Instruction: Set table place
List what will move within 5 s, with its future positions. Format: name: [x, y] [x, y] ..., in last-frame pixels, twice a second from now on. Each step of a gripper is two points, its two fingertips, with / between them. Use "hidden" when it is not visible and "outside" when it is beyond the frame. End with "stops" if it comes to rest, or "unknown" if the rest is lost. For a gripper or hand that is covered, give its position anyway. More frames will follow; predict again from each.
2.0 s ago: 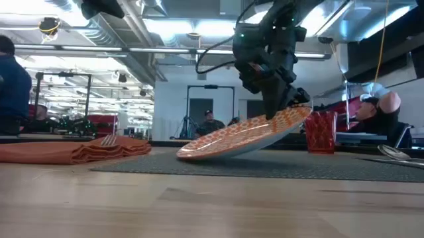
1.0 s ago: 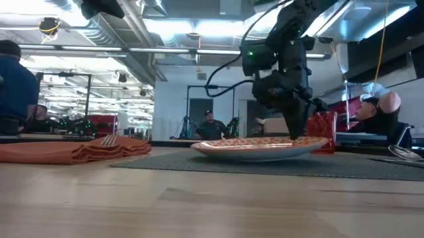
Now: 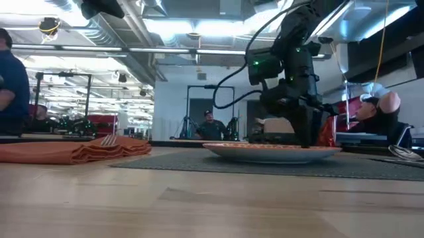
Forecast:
metal spoon: [407, 155] [407, 155] [407, 155] [406, 155] [403, 155] [401, 155] [396, 155] stops
right gripper: [305, 148]/[311, 149] [282, 139]/[289, 139] [258, 130]/[266, 128] [237, 124]/[246, 121] [230, 135]/[237, 133] [222, 145]/[227, 144] [215, 152]/[219, 152] [196, 137]/[200, 136] [185, 139]/[189, 138] [187, 151]/[191, 151] [194, 151]/[198, 151]

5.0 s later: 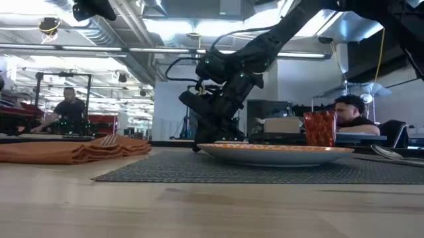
orange patterned plate: [276, 154] [276, 154] [274, 153] [270, 153] [269, 153] [269, 153] [265, 152] [258, 152] stops
gray woven placemat: [274, 169] [274, 169] [273, 168] [271, 165] [271, 165] [271, 165] [268, 164] [262, 164] stops
left gripper: [114, 20]/[116, 17] [114, 20]/[116, 17] [114, 20]/[116, 17] [114, 20]/[116, 17] [111, 22]/[113, 19] [109, 23]/[111, 20] [109, 23]/[111, 21] [109, 24]/[111, 21] [108, 25]/[110, 22] [114, 20]/[116, 17] [122, 15]/[124, 13]
right gripper: [194, 151]/[198, 151] [182, 145]/[186, 145] [193, 152]/[197, 151] [199, 150]/[203, 149] [186, 143]/[190, 142] [177, 146]/[181, 146] [171, 152]/[175, 152] [164, 154]/[168, 155] [159, 153]/[163, 154] [162, 93]/[165, 94] outside

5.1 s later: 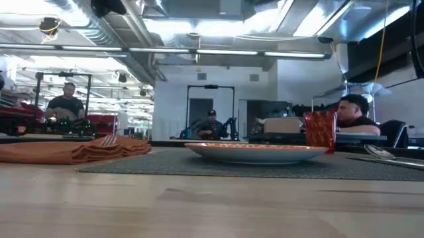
orange patterned plate: [256, 152] [256, 152] [256, 152] [256, 152] [256, 152] [256, 152] [255, 152] [255, 152] [252, 152] [244, 152] [237, 151]
gray woven placemat: [260, 164] [260, 164] [260, 164] [260, 164] [260, 164] [260, 164] [260, 164] [260, 164] [257, 164] [250, 164] [243, 164]
left gripper: [123, 15]/[126, 12] [147, 50]/[149, 48] [160, 79]/[163, 77] [159, 98]/[163, 96] [157, 116]/[162, 114] [155, 131]/[161, 129] [153, 142]/[159, 140] [151, 152]/[156, 151] [146, 159]/[152, 157] [140, 159]/[145, 157] [133, 159]/[138, 157]

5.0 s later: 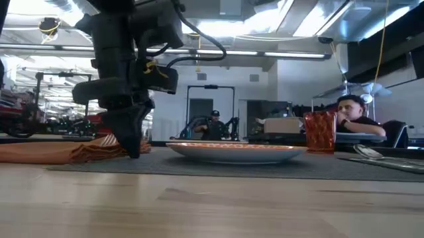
left gripper: [133, 159]/[138, 157] [140, 136]/[144, 134] [170, 51]/[174, 49] outside outside outside outside outside outside outside outside
right gripper: outside outside outside [311, 61]/[316, 61] [315, 80]/[320, 80] [317, 101]/[322, 100] [316, 115]/[321, 114] [316, 119]/[320, 118] [316, 117]/[320, 116] [315, 116]/[318, 115] [313, 117]/[316, 116]

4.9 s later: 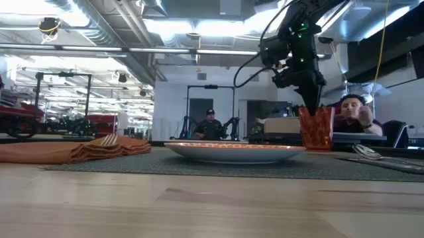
red translucent cup: [317, 128] [325, 131] [325, 131] [325, 131] [321, 130] stops
right gripper: [311, 116]/[314, 116] [320, 119]/[323, 118] [321, 120]/[324, 119] [321, 119]/[323, 118] [317, 118]/[320, 117] [316, 118]/[319, 117] [316, 118]/[319, 117] [312, 114]/[316, 113] [292, 92]/[296, 91] [258, 71]/[262, 70] [209, 68]/[213, 69]

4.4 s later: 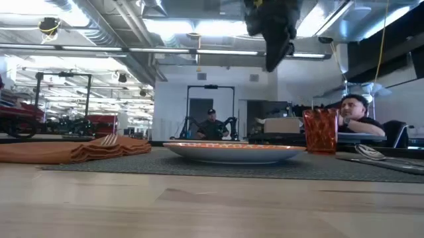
left gripper: outside outside outside outside outside [111, 29]/[114, 27] [136, 64]/[139, 62] [157, 98]/[160, 97] [166, 127]/[169, 125] [163, 145]/[167, 144] [157, 150]/[161, 149]
right gripper: [268, 72]/[272, 71] [219, 69]/[223, 69] [170, 66]/[174, 67] outside outside outside outside outside outside outside outside

